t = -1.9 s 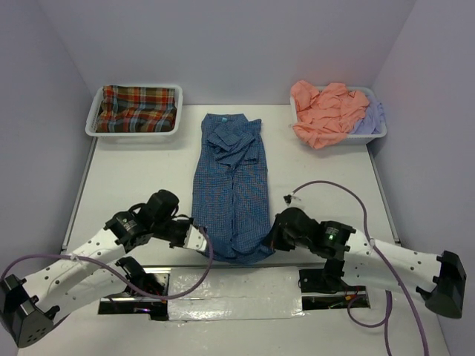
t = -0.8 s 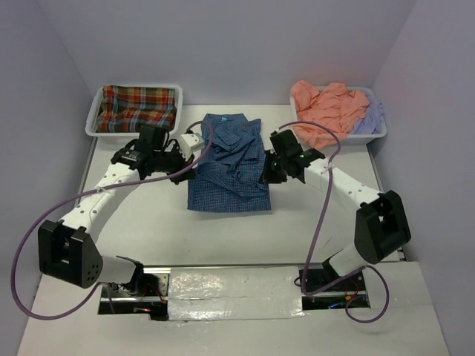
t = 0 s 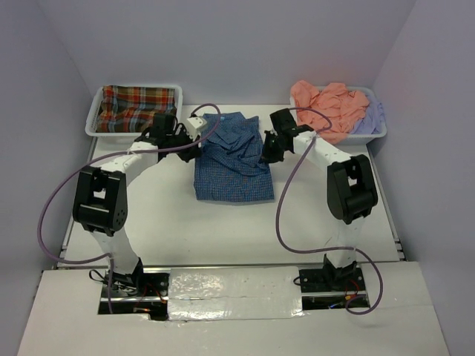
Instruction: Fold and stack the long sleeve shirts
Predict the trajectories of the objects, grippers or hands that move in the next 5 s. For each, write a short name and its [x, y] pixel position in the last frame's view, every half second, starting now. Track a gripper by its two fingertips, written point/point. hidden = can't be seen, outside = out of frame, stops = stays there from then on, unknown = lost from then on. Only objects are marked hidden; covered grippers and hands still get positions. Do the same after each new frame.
robot's left gripper: [201, 154]/[201, 154] [199, 151]/[205, 157] [198, 145]/[205, 150] [198, 145]/[205, 150] [197, 143]/[206, 149] [194, 133]/[204, 140] [213, 166]/[219, 179] [202, 186]/[210, 196] [201, 182]/[209, 193] [204, 194]/[204, 211] [206, 191]/[206, 204]
robot's right gripper: [261, 162]/[261, 162] [263, 154]/[270, 157] [274, 142]/[280, 144] [246, 179]/[246, 179] [244, 159]/[244, 159] [247, 137]/[247, 137] [260, 139]/[260, 139] [264, 158]/[264, 158] [265, 153]/[269, 155] [272, 184]/[286, 187] [261, 183]/[273, 187]

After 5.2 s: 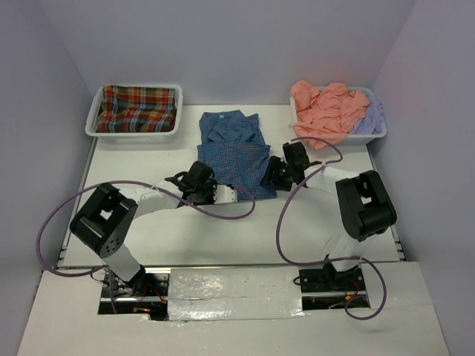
blue checked shirt: [235, 158] [235, 158] [236, 181] [230, 211] [230, 202] [231, 195] [232, 188] [232, 188] [232, 187] [233, 186] [231, 184]
robot's left gripper: [207, 196]/[207, 198] [208, 197]/[208, 197] [197, 209]/[197, 209] [183, 230]/[183, 230] [194, 197]/[194, 197] [195, 177]/[195, 177] [195, 168]/[198, 172] [187, 153]/[199, 163] [197, 153]/[199, 156] [206, 173]/[206, 174] [203, 153]/[208, 157]
robot's right gripper: [261, 184]/[273, 188] [266, 192]/[266, 193] [263, 219]/[263, 219] [257, 253]/[257, 253] [268, 215]/[268, 215] [266, 185]/[266, 185] [262, 172]/[265, 173] [267, 160]/[275, 162] [259, 160]/[259, 160] [250, 168]/[250, 168] [255, 157]/[255, 157]

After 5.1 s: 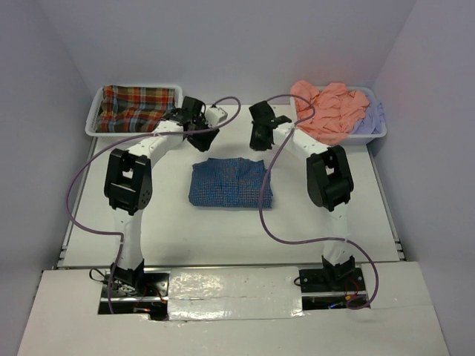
blue checked shirt: [231, 183] [231, 183] [231, 184] [230, 184] [224, 184] stops
robot's left gripper: [202, 143]/[208, 149] [186, 162]/[197, 168] [192, 183]/[206, 187] [205, 194]/[206, 194] [198, 187]/[198, 187] [188, 187]/[197, 192] [162, 157]/[180, 170] [139, 129]/[163, 147] [155, 174]/[175, 182] [178, 184]/[195, 182] [177, 191]/[193, 186]
robot's right gripper: [255, 149]/[256, 149] [265, 163]/[276, 165] [261, 190]/[273, 193] [257, 192]/[269, 195] [260, 193]/[268, 195] [255, 186]/[268, 188] [250, 164]/[275, 166] [256, 157]/[280, 156] [255, 168]/[277, 167] [243, 167]/[265, 165] [237, 156]/[258, 155]

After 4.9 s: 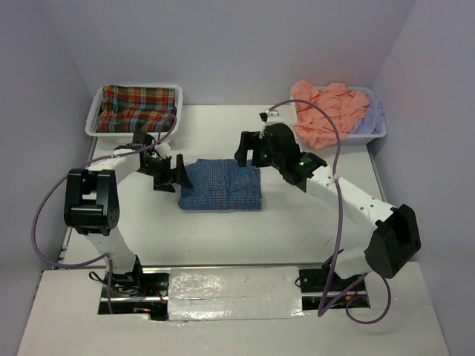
blue checked shirt: [221, 185] [222, 184] [222, 184] [218, 180] [205, 170] [195, 151] [191, 129] [187, 106] [177, 96] [166, 94] [156, 94]
robot's left gripper: [176, 191]/[192, 186] [188, 195]/[203, 188] [198, 190]/[210, 182] [209, 189]/[209, 188] [195, 177]/[195, 177] [177, 136]/[177, 136] [176, 112]/[176, 112] [173, 97]/[173, 97] [159, 79]/[160, 79] [140, 77]/[140, 77] [136, 85]/[136, 85]
robot's right gripper: [236, 155]/[258, 153] [249, 181]/[268, 184] [242, 191]/[257, 195] [240, 190]/[253, 194] [256, 180]/[273, 183] [260, 171]/[278, 174] [263, 169]/[280, 172] stops

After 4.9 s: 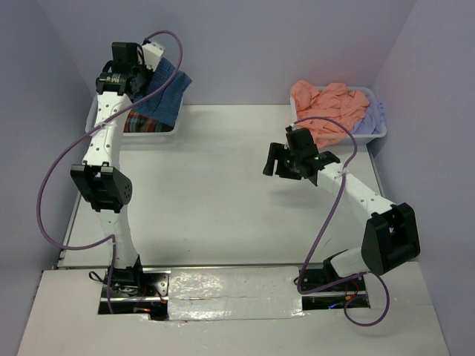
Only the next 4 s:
blue checked shirt: [158, 92] [152, 99] [148, 103] [141, 106] [138, 106] [135, 107] stops
robot's left gripper: [140, 84]/[140, 84] [136, 96]/[136, 96] [126, 100]/[133, 102] [101, 99]/[124, 105] [94, 99]/[118, 105] [86, 84]/[111, 89] [105, 108]/[105, 108] [94, 107]/[115, 109] [104, 158]/[130, 166]
robot's right gripper: [264, 172]/[281, 175] [265, 174]/[283, 177] [265, 177]/[283, 179] [264, 177]/[282, 179] [262, 177]/[279, 179] [262, 175]/[279, 176] [263, 172]/[281, 173] [271, 161]/[293, 164] [289, 178]/[313, 183]

